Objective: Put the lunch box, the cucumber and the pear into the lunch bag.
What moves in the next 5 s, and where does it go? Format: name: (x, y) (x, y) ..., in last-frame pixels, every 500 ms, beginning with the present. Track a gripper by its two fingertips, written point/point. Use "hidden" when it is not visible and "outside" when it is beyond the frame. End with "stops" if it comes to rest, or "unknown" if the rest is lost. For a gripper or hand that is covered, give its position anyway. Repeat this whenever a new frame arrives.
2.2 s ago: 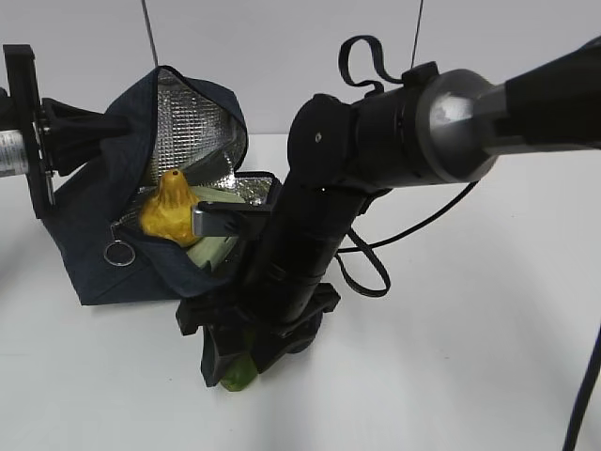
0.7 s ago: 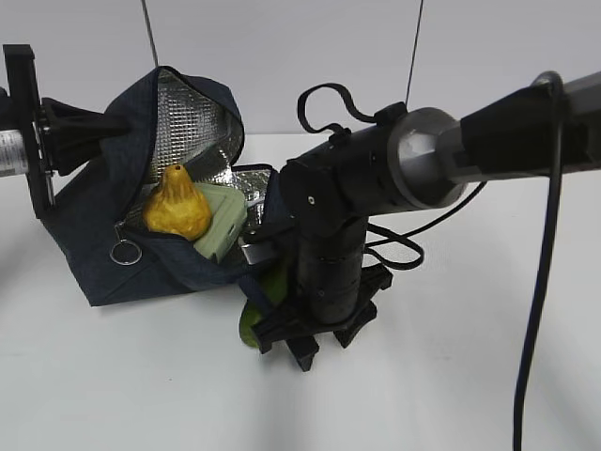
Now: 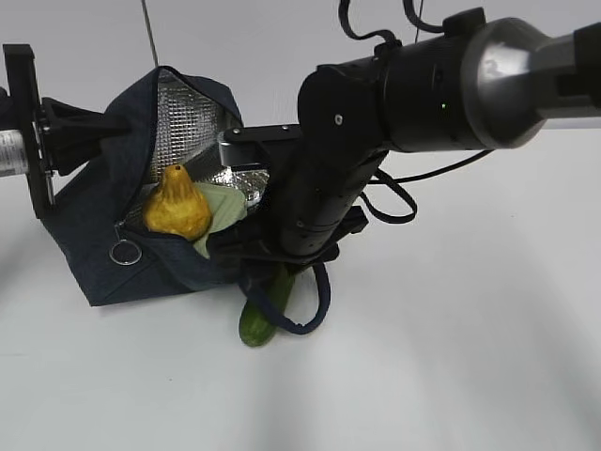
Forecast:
robot's right gripper: (248, 279)/(285, 269) (278, 290)/(311, 275) (331, 232)/(359, 213) (362, 209)/(392, 198) (373, 209)/(403, 202) (339, 223)/(366, 216) (348, 241)/(375, 235) (340, 243)/(367, 240) (341, 235)/(367, 231) (339, 235)/(365, 231) (318, 244)/(344, 238)

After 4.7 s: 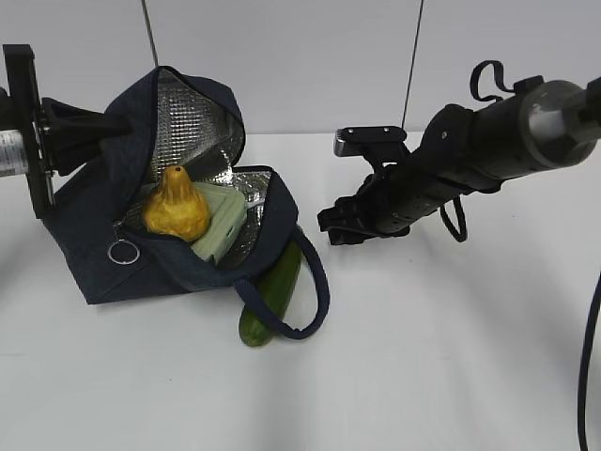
green cucumber: (270, 293) (269, 293) (253, 292) (244, 292) (243, 294) (242, 296) (237, 293) (242, 293) (249, 293) (259, 288) (263, 289)
navy lunch bag: (166, 199) (166, 199) (164, 198) (163, 197) (162, 197) (161, 196) (161, 196) (164, 200) (177, 207) (194, 181) (201, 179)
yellow pear: (176, 207) (176, 207) (174, 207) (172, 208) (172, 208) (171, 208) (168, 207) (171, 209) (177, 213) (206, 188) (215, 184)
pale green lunch box: (201, 222) (201, 222) (199, 222) (198, 222) (197, 222) (196, 222) (193, 221) (194, 223) (199, 225) (223, 204) (232, 200)
robot's left gripper: (131, 130)/(131, 129) (131, 130)/(131, 129) (131, 130)/(131, 129) (131, 130)/(131, 129) (131, 130)/(131, 130) (131, 130)/(131, 129) (131, 130)/(131, 130) (154, 135)/(154, 135) (192, 147)/(192, 147) (217, 105)/(217, 105) (217, 107)/(217, 106)
robot's right gripper: (334, 238)/(359, 233) (309, 253)/(335, 246) (291, 263)/(312, 259) (270, 248)/(295, 247) (259, 245)/(295, 247) (260, 258)/(296, 255) (258, 259)/(294, 249) (273, 248)/(308, 234) (284, 304)/(312, 297) (214, 342)/(246, 332) (196, 346)/(243, 339)

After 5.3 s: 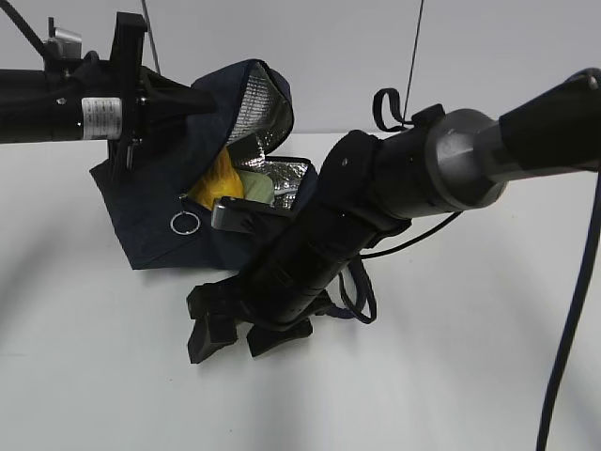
green cucumber: hidden hidden (265, 281) (267, 280) (270, 280) (271, 281) (275, 284) (275, 284) (276, 291) (280, 296) (295, 301)
navy lunch bag: (202, 179) (202, 179) (202, 179) (204, 179) (206, 180) (218, 188) (221, 195) stops
yellow pear: (214, 183) (215, 182) (217, 181) (221, 180) (225, 180) (235, 179) (240, 179) stops
pale green lunch box: (234, 199) (234, 199) (234, 198) (237, 197) (239, 196) (246, 195) stops
robot's left gripper: (218, 106)/(218, 106) (219, 108)/(219, 108) (220, 108)/(220, 107) (222, 106)/(222, 106) (223, 106)/(223, 106) (226, 123)/(226, 123) (226, 146)/(227, 146) (226, 156)/(226, 156) stops
robot's right gripper: (193, 353)/(245, 348) (184, 317)/(234, 322) (210, 278)/(254, 299) (200, 267)/(240, 295) (220, 261)/(259, 287) (254, 258)/(292, 283) (276, 260)/(314, 282) (293, 250)/(331, 270) (286, 256)/(322, 275) (292, 259)/(319, 273) (299, 264)/(322, 273)

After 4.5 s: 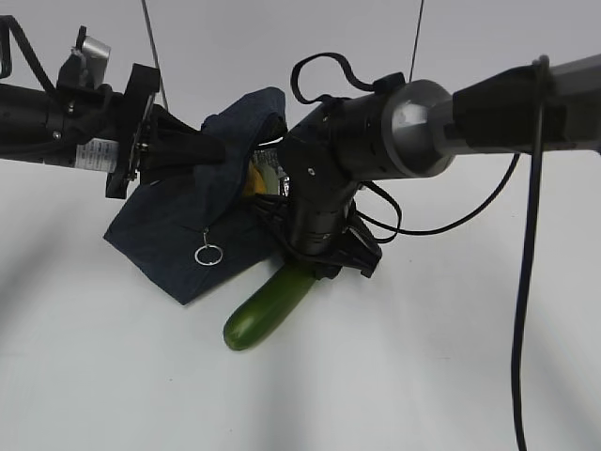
green cucumber: (279, 296) (295, 300) (310, 305) (332, 316) (355, 328) (366, 329) (369, 329) (377, 329) (379, 327) (379, 325) (354, 278)
yellow pear: (240, 180) (241, 183) (241, 185) (241, 187) (241, 189) stops
robot's right gripper: (292, 259)/(319, 273) (298, 263)/(321, 272) (310, 270)/(335, 275) (325, 263)/(352, 264) (341, 272)/(360, 270) (330, 275)/(369, 266) (333, 302)/(375, 282) (341, 319)/(380, 296) (345, 324)/(375, 306) (342, 313)/(373, 295) (316, 292)/(350, 276)

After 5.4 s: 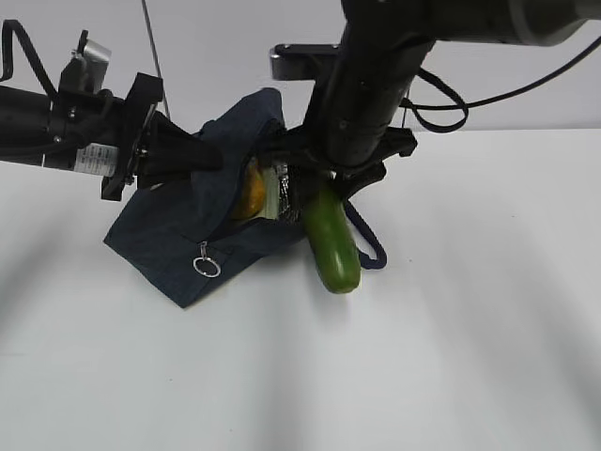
green cucumber: (329, 230) (285, 193) (278, 192) (272, 191) (270, 192) (275, 196) (272, 196) (273, 196) (272, 196) (273, 196) (283, 192)
navy lunch bag: (220, 201) (220, 201) (219, 202) (218, 204) (218, 205) (218, 204) (218, 203) (218, 203) (218, 203) (217, 203) (230, 208)
pale green lunch box: (248, 199) (244, 205) (242, 207) (240, 210) (239, 210) (239, 208) (239, 208) (239, 208) (239, 208) (239, 208) (250, 208)
robot's right gripper: (298, 203)/(333, 198) (275, 160)/(304, 172) (260, 148)/(286, 161) (245, 151)/(277, 167) (254, 163)/(291, 178) (269, 167)/(306, 181) (289, 183)/(327, 186) (303, 199)/(343, 207) (293, 210)/(323, 222) (306, 219)/(309, 220) (323, 216)/(323, 217)

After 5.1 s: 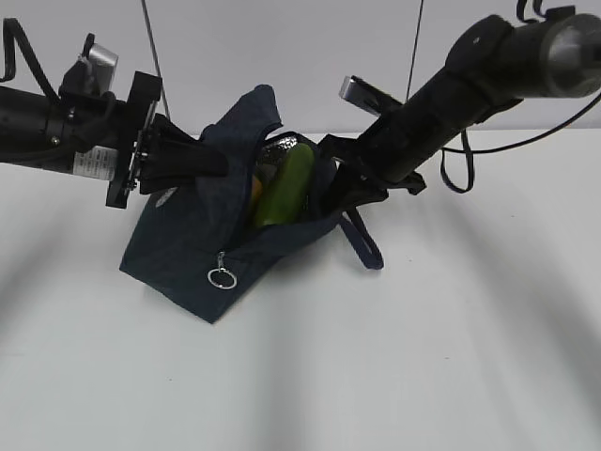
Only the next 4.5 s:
green cucumber: (285, 191) (324, 186) (319, 199) (314, 213) (311, 224) stops
navy lunch bag: (233, 209) (291, 219) (296, 225) (301, 231) (305, 235) stops
pale green lunch box: (252, 209) (303, 221) (308, 224) (313, 228) stops
robot's left gripper: (228, 171)/(228, 171) (272, 218)/(273, 218) (297, 261)/(297, 260) (286, 263)/(286, 263) (261, 243)/(274, 232) (260, 243)/(274, 231) (256, 248)/(270, 238) stops
robot's right gripper: (327, 210)/(328, 211) (376, 176)/(376, 176) (380, 176)/(380, 176) (372, 175)/(374, 175) (355, 169)/(377, 171) (366, 114)/(389, 117) (440, 136)/(462, 132) (450, 278)/(466, 262) (446, 284)/(465, 276) (580, 341)/(599, 321)

